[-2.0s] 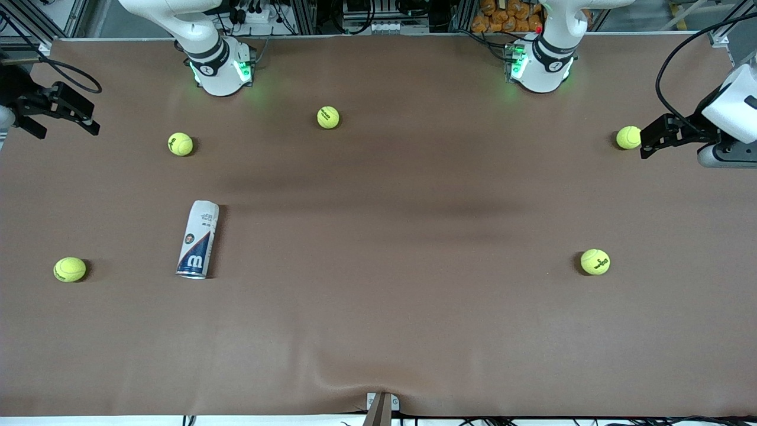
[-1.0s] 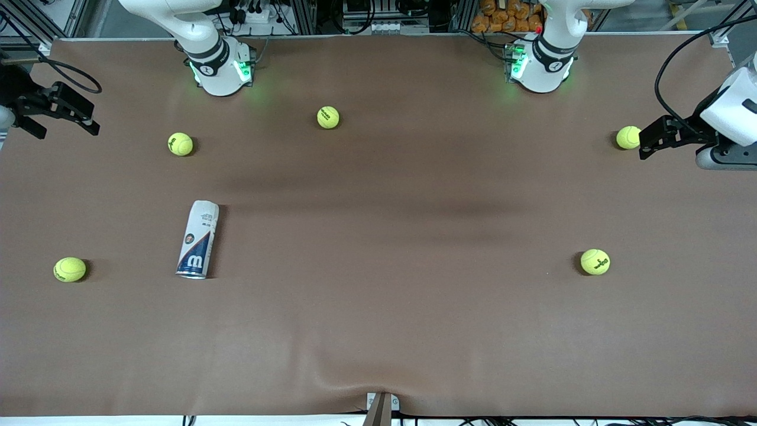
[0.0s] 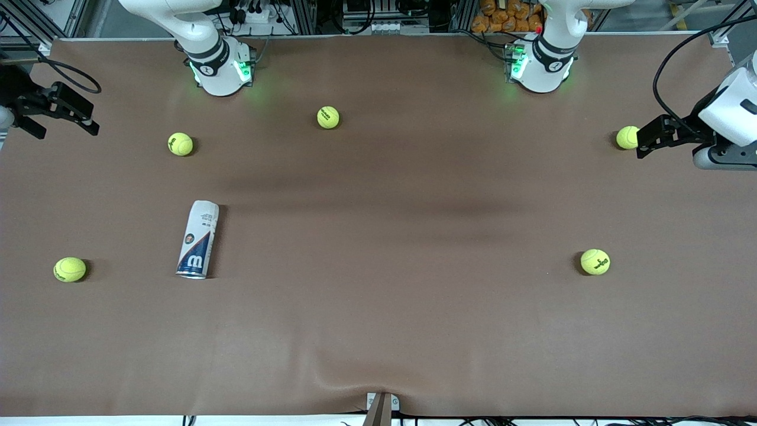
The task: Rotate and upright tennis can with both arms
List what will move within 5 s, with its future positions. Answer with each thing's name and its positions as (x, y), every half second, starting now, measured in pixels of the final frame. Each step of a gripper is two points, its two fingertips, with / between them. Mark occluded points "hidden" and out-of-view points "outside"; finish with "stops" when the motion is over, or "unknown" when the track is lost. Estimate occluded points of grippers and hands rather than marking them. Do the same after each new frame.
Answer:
robot's right gripper: (46, 135)/(95, 131) (46, 135)/(95, 131) (57, 153)/(103, 151) (108, 193)/(148, 191) (130, 207)/(167, 205) (152, 223)/(186, 222) (160, 234)/(193, 233) (170, 237)/(202, 236) (180, 232)/(211, 232) (183, 227)/(213, 227) (187, 225)/(215, 225)

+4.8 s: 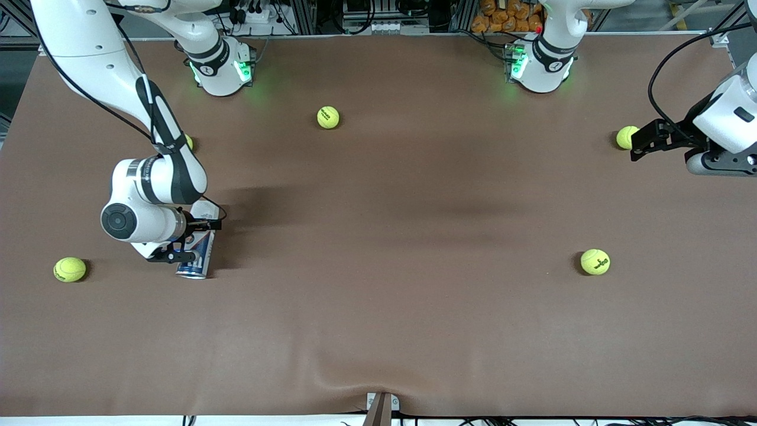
white and blue tennis can: (198, 239) (199, 240) (212, 248) (275, 244) (338, 230) (364, 221) (381, 213) (396, 205) (399, 219) (402, 231) (402, 238)
robot's left gripper: (634, 157)/(684, 159) (634, 157)/(684, 159) (634, 157)/(684, 159) (634, 157)/(684, 159) (635, 157)/(684, 159) (640, 158)/(687, 162) (639, 158)/(686, 162) (633, 162)/(676, 166) (616, 165)/(652, 169) (603, 173)/(626, 173) (576, 182)/(590, 179)
robot's right gripper: (185, 226)/(215, 225) (191, 226)/(212, 226) (200, 235)/(224, 232) (259, 231)/(282, 223) (328, 213)/(351, 208) (357, 205)/(378, 197) (370, 210)/(384, 196) (379, 217)/(381, 200) (386, 223)/(385, 202) (373, 218)/(380, 195) (223, 226)/(263, 204)

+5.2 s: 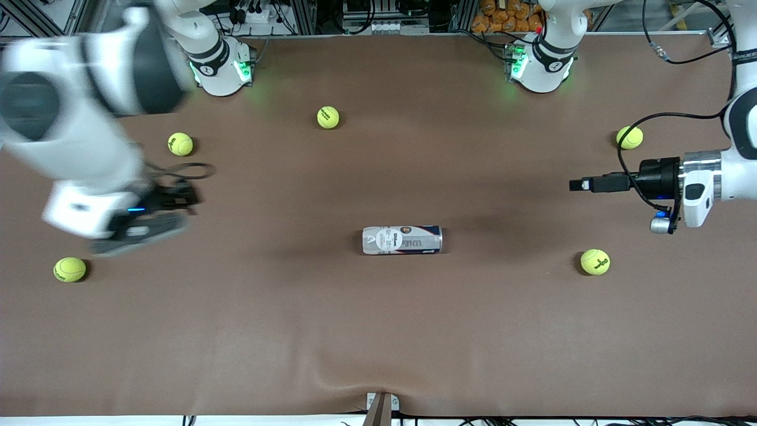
robot's left gripper: (570, 186)/(581, 182) (538, 201)/(548, 195) (510, 207)/(518, 201) (495, 218)/(500, 213) (462, 219)/(469, 217) (455, 225)/(463, 225) (443, 233)/(452, 232) (430, 233)/(438, 233) (431, 234)/(432, 234) (430, 236)/(430, 236) (428, 229)/(429, 229)
robot's right gripper: (142, 227)/(190, 211) (28, 180)/(77, 177) (42, 164)/(88, 163) (35, 164)/(82, 163) (15, 153)/(66, 149) (8, 151)/(59, 148) stops

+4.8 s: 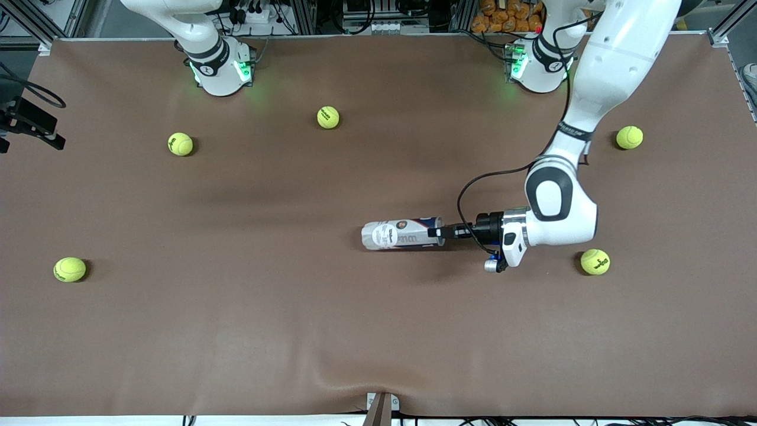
white and blue tennis can: (402, 233) (401, 219) (389, 202) (387, 191) (389, 191) (390, 192) (392, 193) (396, 193) stops
robot's left gripper: (428, 233)/(428, 233) (417, 217)/(418, 217) (383, 193)/(385, 192) (374, 177)/(376, 176) (375, 180)/(376, 179) (376, 182)/(378, 182) (375, 184)/(379, 182) (375, 186)/(381, 183) (372, 189)/(384, 183) (361, 190)/(393, 174) (382, 200)/(416, 183)

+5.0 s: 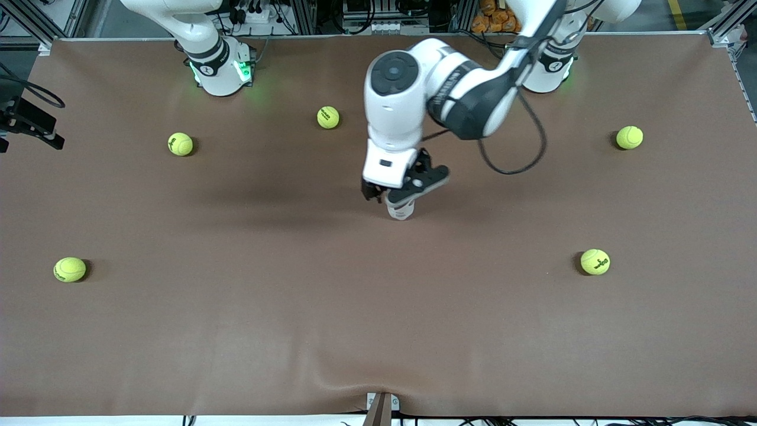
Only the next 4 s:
robot's left gripper: (379, 199)/(413, 182) (421, 214)/(458, 199) (487, 226)/(529, 217) (567, 236)/(610, 229) (604, 214)/(650, 207) (630, 170)/(678, 161) (634, 155)/(682, 146) (641, 156)/(689, 150) (645, 158)/(693, 151)
robot's right gripper: (8, 148)/(60, 145) (8, 148)/(60, 145) (11, 146)/(62, 143) (12, 146)/(63, 143) (19, 150)/(69, 147) (21, 151)/(71, 148) (34, 158)/(81, 154) (38, 152)/(85, 148) (41, 146)/(88, 142)

